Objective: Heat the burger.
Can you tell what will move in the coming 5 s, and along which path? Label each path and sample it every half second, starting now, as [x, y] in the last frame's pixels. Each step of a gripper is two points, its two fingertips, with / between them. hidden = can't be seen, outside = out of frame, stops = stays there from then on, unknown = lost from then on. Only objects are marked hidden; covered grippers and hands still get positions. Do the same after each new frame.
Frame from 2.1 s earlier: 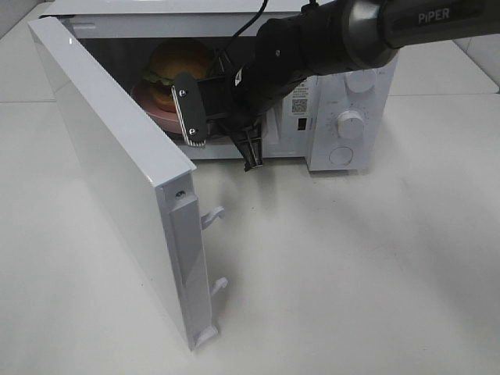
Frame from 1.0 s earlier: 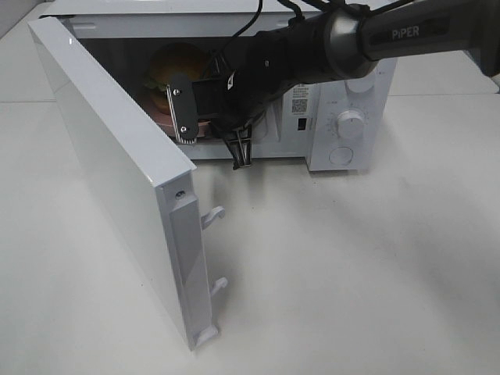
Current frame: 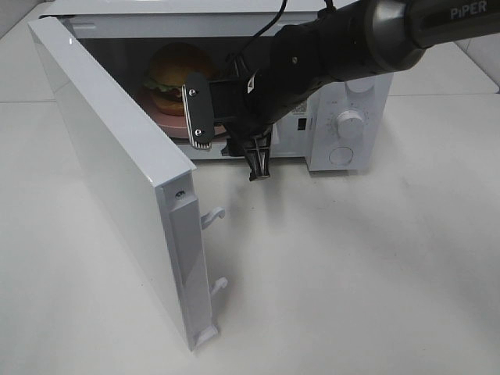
right gripper: [223, 100]/[222, 152] [230, 102]/[227, 155] [256, 116]/[252, 173] [287, 124]/[281, 188] [334, 141]/[313, 203] [412, 185]/[376, 233] [498, 246]/[477, 287] outside outside outside outside

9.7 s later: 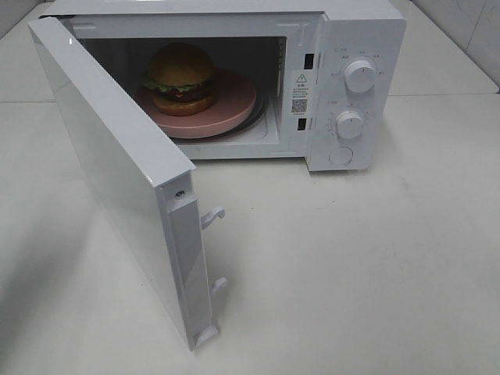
white microwave door: [125, 170] [130, 169] [152, 154] [183, 124] [189, 107] [188, 103] [187, 98] stops
left gripper: outside outside [103, 118]/[105, 129] [149, 105]/[150, 117] [186, 99]/[189, 112] [222, 94]/[230, 111] [257, 90]/[270, 110] [274, 87]/[290, 104] [307, 81]/[324, 108] [283, 97]/[331, 118] [154, 143]/[265, 187]

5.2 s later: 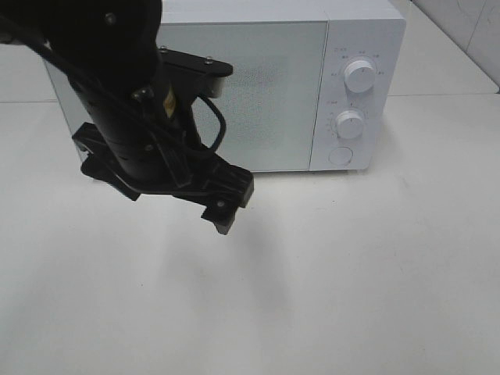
left gripper: [84, 166]/[225, 229] [38, 117]/[105, 160] [0, 78]/[9, 105] outside outside outside outside outside outside outside outside

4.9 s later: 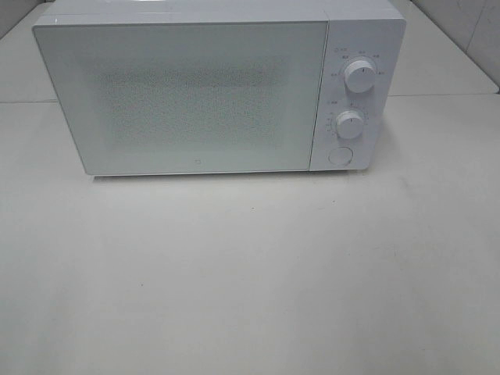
right gripper: outside outside outside outside [496, 61]/[498, 66] [465, 56]/[498, 63] [405, 95]/[466, 99] [358, 122]/[433, 124] [330, 133]/[404, 133] [314, 131]/[387, 131] [321, 116]/[390, 117]

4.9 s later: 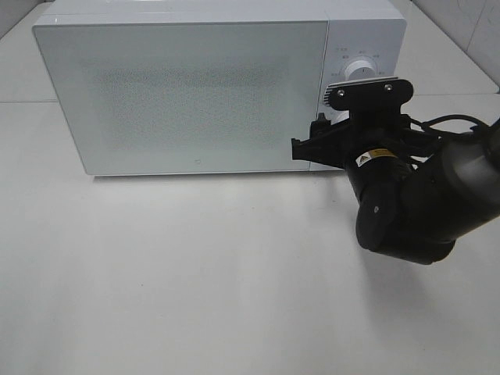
right gripper: [322, 116]/[391, 117] [319, 115]/[387, 116] [319, 120]/[387, 120] [326, 120]/[378, 121] [332, 121]/[368, 122] [338, 117]/[363, 128] [346, 113]/[355, 135] [353, 110]/[348, 138] [353, 110]/[348, 138] [346, 109]/[341, 143] [337, 98]/[333, 153]

